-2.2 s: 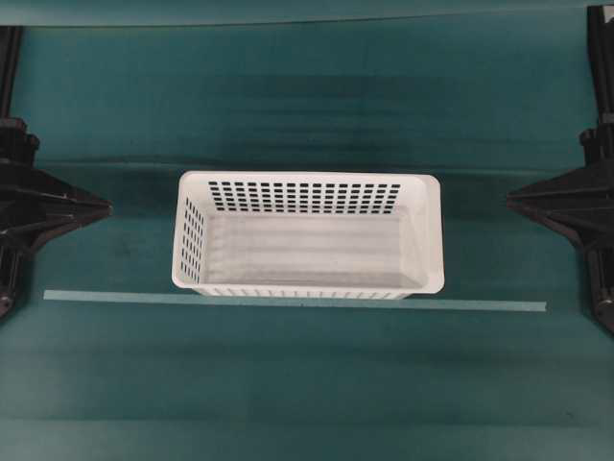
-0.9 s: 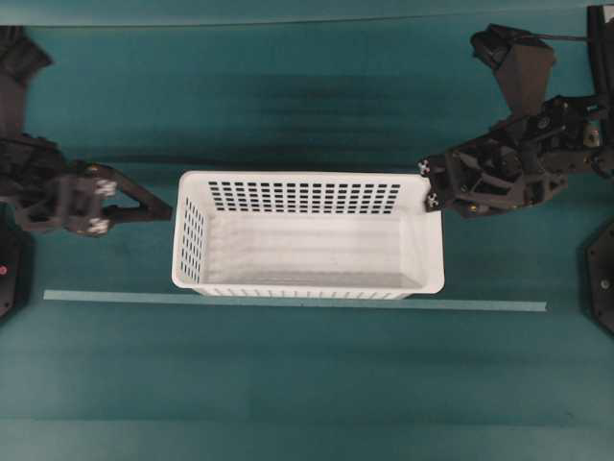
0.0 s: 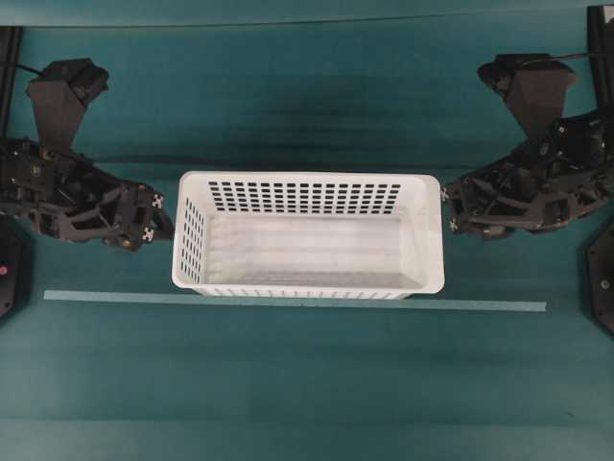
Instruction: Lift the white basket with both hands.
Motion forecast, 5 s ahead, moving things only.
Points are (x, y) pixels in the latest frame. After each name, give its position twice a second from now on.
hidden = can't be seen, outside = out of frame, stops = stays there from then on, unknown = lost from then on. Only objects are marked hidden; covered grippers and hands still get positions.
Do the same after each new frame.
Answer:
white perforated basket: (308, 235) (308, 235) (308, 235) (308, 235) (308, 235) (307, 235) (307, 235) (306, 226) (309, 196) (310, 162) (309, 117)
robot's left gripper: (161, 226) (176, 229) (199, 238) (216, 242) (206, 245) (209, 245) (209, 245) (204, 234) (190, 205) (175, 178) (139, 131)
robot's right gripper: (477, 222) (433, 220) (419, 236) (405, 243) (404, 243) (406, 246) (406, 246) (412, 239) (430, 211) (451, 170) (479, 128)

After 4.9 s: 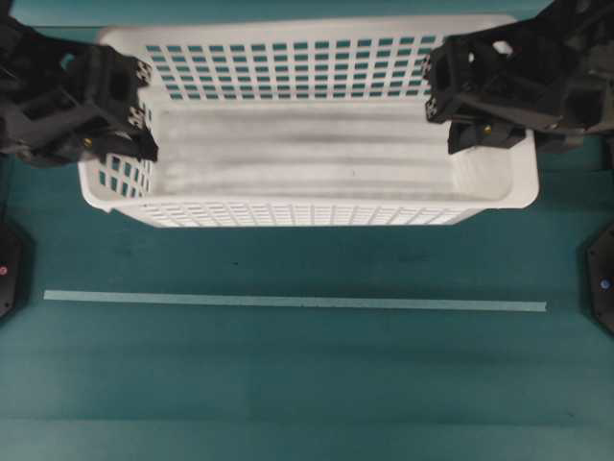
white perforated basket: (308, 125) (311, 92) (315, 63) (316, 60) (315, 71) (312, 115) (303, 166) (302, 199) (302, 225) (307, 236) (307, 240)
robot's left gripper: (147, 140) (125, 105) (116, 75) (110, 72) (113, 76) (141, 132) (169, 180) (180, 208) (194, 229) (201, 237) (205, 240)
robot's right gripper: (469, 136) (497, 103) (521, 76) (521, 77) (518, 83) (481, 126) (442, 188) (429, 220) (418, 241) (419, 253) (417, 256)

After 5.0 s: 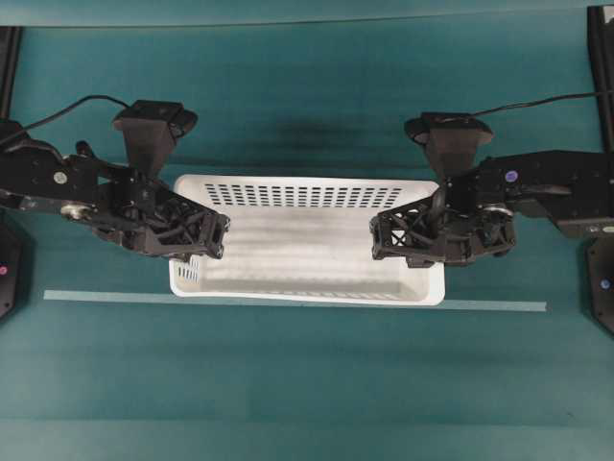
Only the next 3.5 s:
robot's left gripper: (205, 240) (208, 241) (205, 241) (206, 240) (205, 240) (204, 240) (191, 228) (138, 204)
robot's right gripper: (417, 256) (418, 256) (417, 258) (411, 256) (412, 247) (405, 232) (426, 213) (436, 178)

